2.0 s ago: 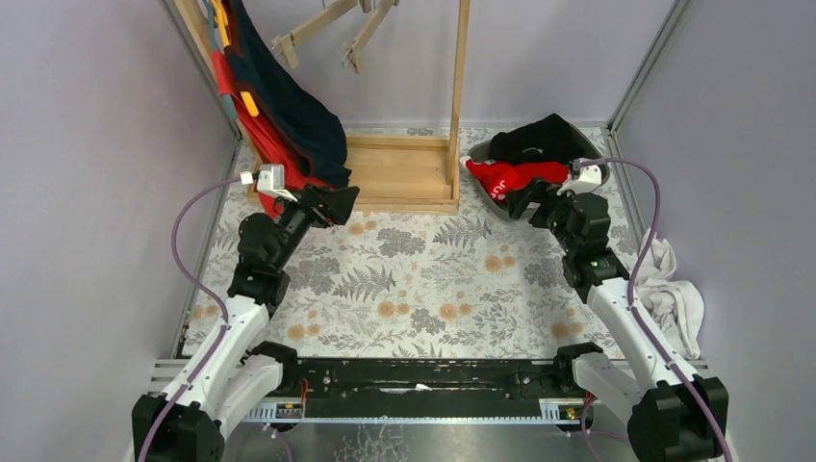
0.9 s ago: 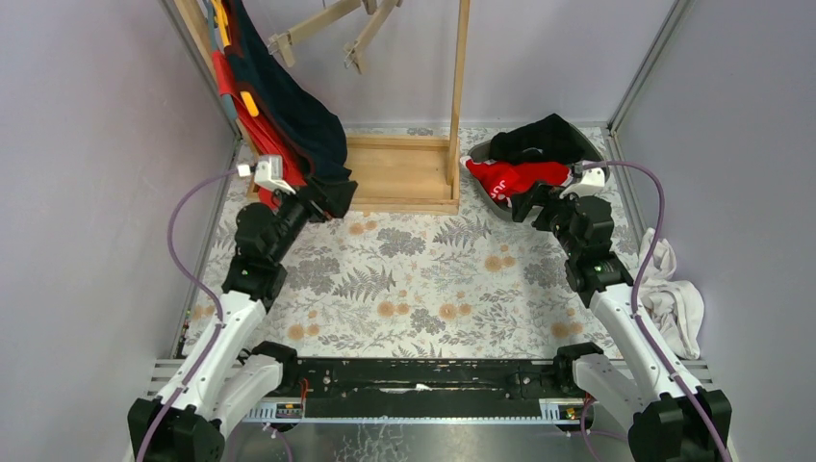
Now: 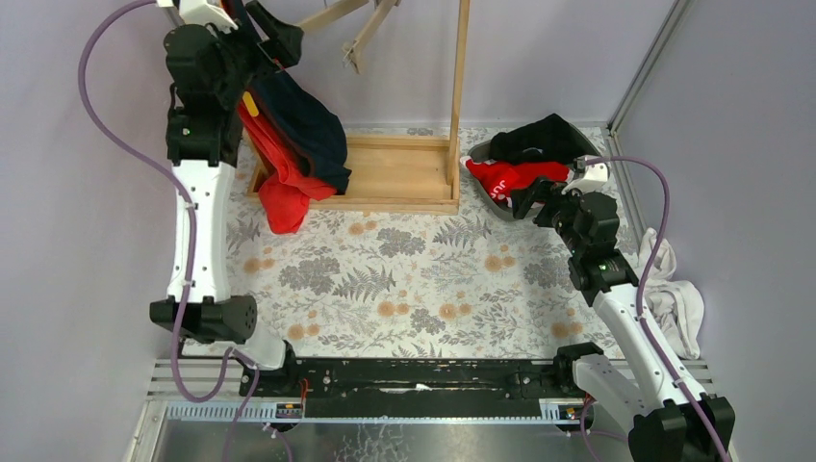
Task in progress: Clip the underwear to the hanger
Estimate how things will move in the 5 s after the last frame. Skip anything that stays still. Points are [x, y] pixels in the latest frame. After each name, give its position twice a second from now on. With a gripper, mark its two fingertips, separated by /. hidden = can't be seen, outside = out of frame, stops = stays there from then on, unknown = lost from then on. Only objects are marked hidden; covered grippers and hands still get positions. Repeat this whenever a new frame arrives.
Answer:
robot's left gripper: [257, 40]/[296, 27] [250, 43]/[282, 29] [260, 38]/[289, 28] [266, 34]/[292, 27] [262, 38]/[289, 28] [259, 39]/[288, 29] [262, 38]/[290, 28] [272, 38]/[297, 30] [285, 37]/[305, 31] [299, 32]/[305, 31] [298, 29]/[304, 28]

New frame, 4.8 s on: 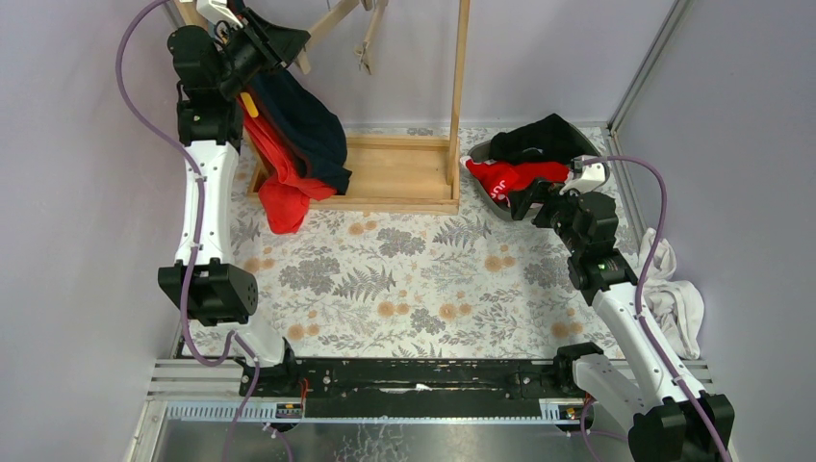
wooden clip hanger: [333, 18] [333, 19] [333, 20] [327, 18] [311, 18] [301, 42] [316, 88] [338, 131] [356, 162] stops
robot's left gripper: [298, 29]/[304, 28] [294, 31]/[309, 28] [300, 31]/[300, 30] [297, 31]/[297, 31] [282, 25]/[282, 25] [271, 63]/[272, 63] [283, 114]/[284, 114] [321, 164]/[322, 164] [337, 179]/[338, 178] stops
robot's right gripper: [508, 192]/[540, 197] [508, 192]/[540, 197] [508, 192]/[540, 197] [508, 192]/[540, 197] [509, 192]/[541, 197] [508, 192]/[540, 197] [510, 191]/[542, 198] [502, 179]/[534, 191] [511, 163]/[540, 173] [500, 156]/[525, 160] [500, 163]/[524, 163]

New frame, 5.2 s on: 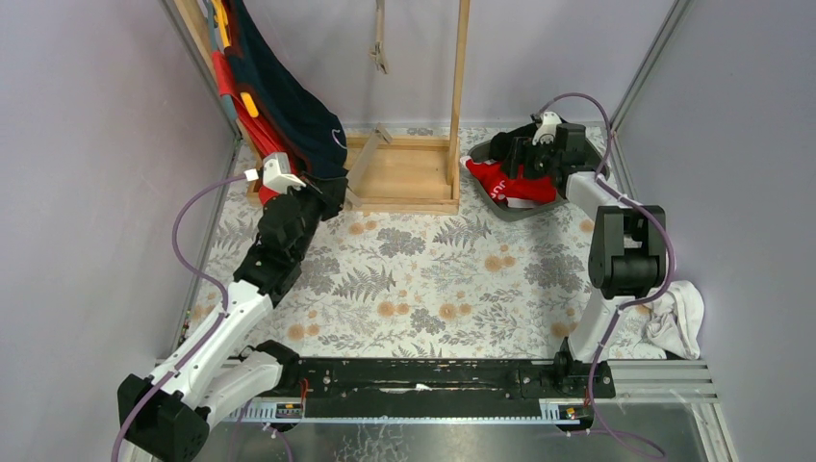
red underwear with white waistband: [516, 180] [516, 180] [516, 180] [507, 168] [495, 154] [529, 189] [538, 215] [499, 222] [464, 223] stops
robot's left gripper: [346, 179]/[346, 179] [345, 179]/[346, 178] [344, 179]/[345, 178] [341, 176]/[342, 176] [336, 176]/[336, 176] [335, 180]/[335, 179] [336, 201]/[337, 201] [342, 200]/[342, 200] stops
robot's right gripper: [499, 167]/[520, 166] [498, 169]/[510, 169] [503, 170]/[503, 170] [525, 105]/[525, 105] [532, 81]/[532, 81] [547, 128]/[547, 128] [562, 148]/[562, 148] [430, 163]/[430, 163] [414, 157]/[444, 157] [455, 221]/[480, 217] [449, 242]/[472, 237]

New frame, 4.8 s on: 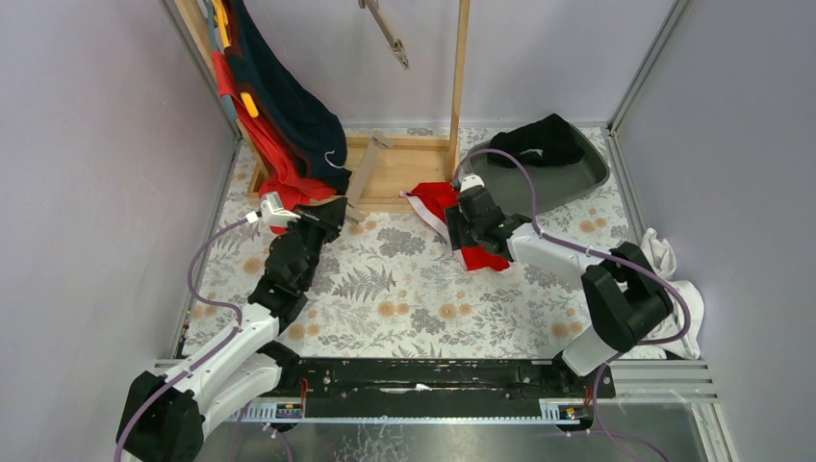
robot's right gripper: [452, 238]/[476, 234] [447, 238]/[469, 232] [457, 235]/[470, 231] [461, 234]/[461, 234] [450, 232]/[467, 226] [454, 234]/[466, 229] [463, 229]/[467, 228] [462, 231]/[462, 231] [448, 245]/[448, 245] [432, 247]/[432, 247] [423, 253]/[426, 251]

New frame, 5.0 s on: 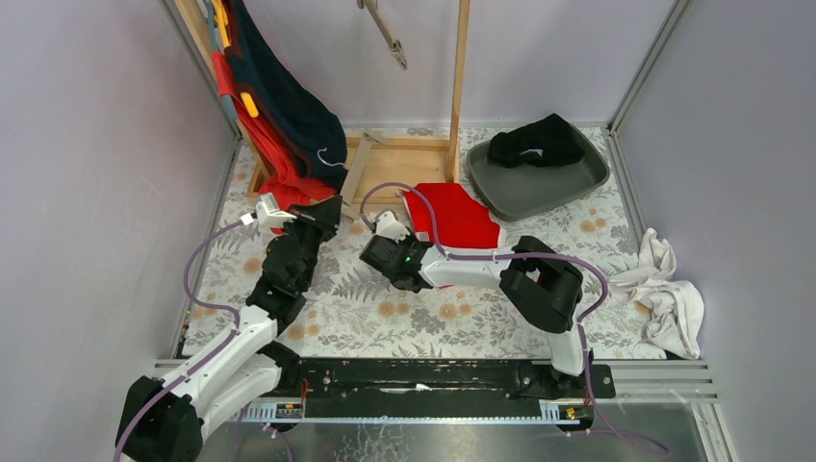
red underwear with white waistband: [453, 231] [451, 232] [450, 232] [450, 232] [450, 232] [450, 232] [448, 230] [445, 231] [435, 231] [436, 224] [432, 223]
robot's left gripper: [340, 197]/[341, 197] [340, 197]/[340, 196] [340, 197]/[340, 196] [340, 197]/[340, 196] [340, 197]/[341, 197] [341, 198]/[341, 197] [341, 198]/[342, 197] [341, 198]/[342, 198] [340, 199]/[340, 198] [343, 216]/[343, 216] [340, 213]/[340, 212]
robot's right gripper: [421, 254]/[426, 251] [428, 250]/[449, 242] [436, 260]/[459, 253] [430, 269]/[452, 261] [430, 267]/[450, 261] [435, 262]/[456, 256] [435, 264]/[450, 260] [430, 259]/[430, 259] [419, 250]/[419, 250] [421, 222]/[421, 222] [410, 217]/[410, 217]

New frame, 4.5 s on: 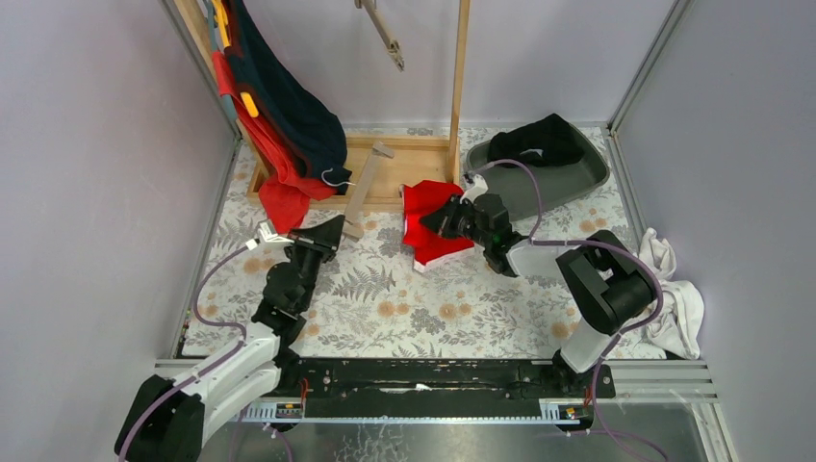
wooden clip hanger: [363, 186] [368, 181] [373, 175] [377, 170] [378, 171] [379, 171] [379, 168] stops
red underwear with white waistband: [436, 223] [431, 222] [427, 222] [422, 221] [417, 222] [413, 222] [408, 223] stops
robot's left gripper: [343, 217]/[343, 216] [340, 212]/[340, 212] [346, 204]/[346, 203] [355, 202]/[355, 202] stops
robot's right gripper: [420, 220]/[420, 220] [410, 217]/[410, 217] [403, 214]/[403, 214] [402, 216]/[402, 216] [399, 209]/[399, 209] [392, 208]/[392, 208] stops

